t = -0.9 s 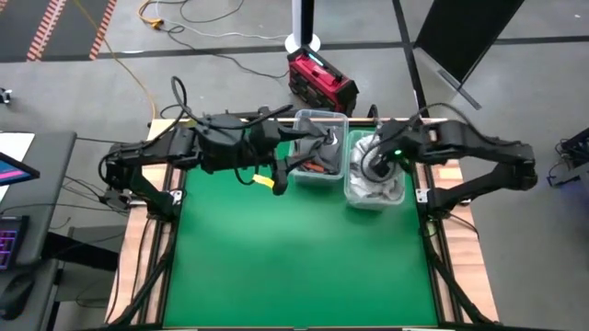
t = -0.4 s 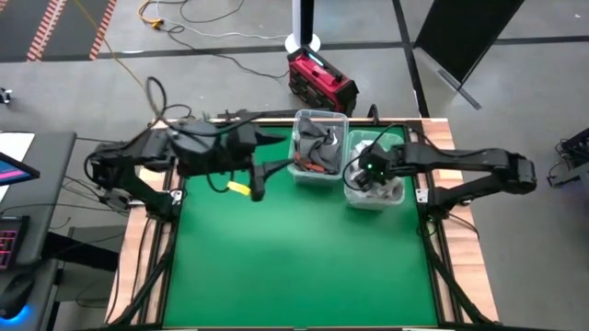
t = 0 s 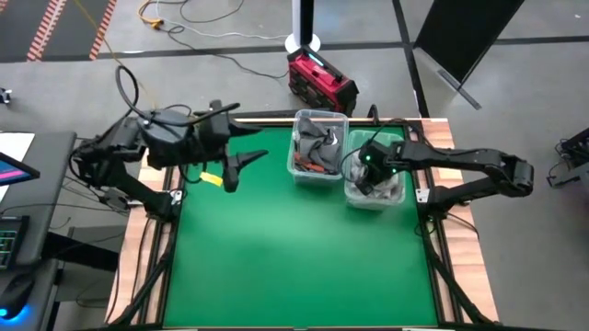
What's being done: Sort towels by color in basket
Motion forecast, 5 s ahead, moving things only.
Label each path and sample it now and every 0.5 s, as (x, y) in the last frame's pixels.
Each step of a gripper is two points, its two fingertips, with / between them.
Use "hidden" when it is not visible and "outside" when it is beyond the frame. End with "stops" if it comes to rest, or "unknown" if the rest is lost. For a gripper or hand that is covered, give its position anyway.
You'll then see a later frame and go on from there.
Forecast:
clear bin for light towels: (375, 169) (375, 169) (375, 169) (375, 169) (375, 169) (375, 169) (382, 170) (389, 171) stops
light grey towel: (375, 172) (375, 170) (376, 170) (376, 171) (376, 171) (376, 172) (383, 172) (390, 173) stops
robot's left gripper: (263, 132)/(268, 152) (261, 133)/(266, 153) (260, 133)/(266, 153) (261, 133)/(266, 153) (260, 134)/(265, 154) (260, 133)/(265, 152) (259, 134)/(264, 153) (258, 137)/(263, 156) (255, 153)/(259, 169) (242, 161)/(245, 169) (236, 164)/(238, 168)
robot's right gripper: (368, 179)/(370, 178) (373, 176)/(381, 167) (380, 161)/(389, 148) (379, 151)/(389, 137) (377, 174)/(383, 160) (375, 143)/(385, 128) (371, 173)/(376, 159) (376, 140)/(388, 126) (368, 165)/(373, 153) (386, 164)/(386, 152) (396, 164)/(393, 156)

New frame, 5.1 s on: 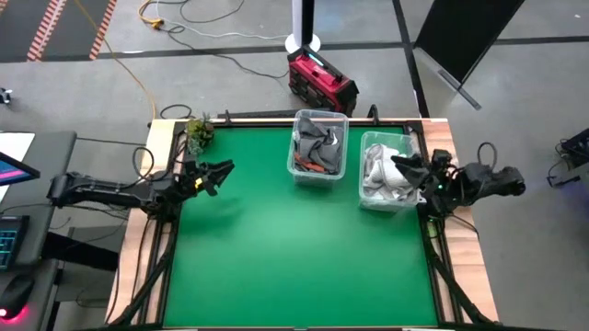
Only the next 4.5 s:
robot's left gripper: (234, 162)/(235, 165) (231, 164)/(232, 165) (234, 172)/(234, 172) (233, 177)/(233, 177) stops
robot's right gripper: (396, 164)/(391, 157) (394, 168)/(387, 161) (390, 171)/(385, 163) (370, 189)/(372, 177) stops

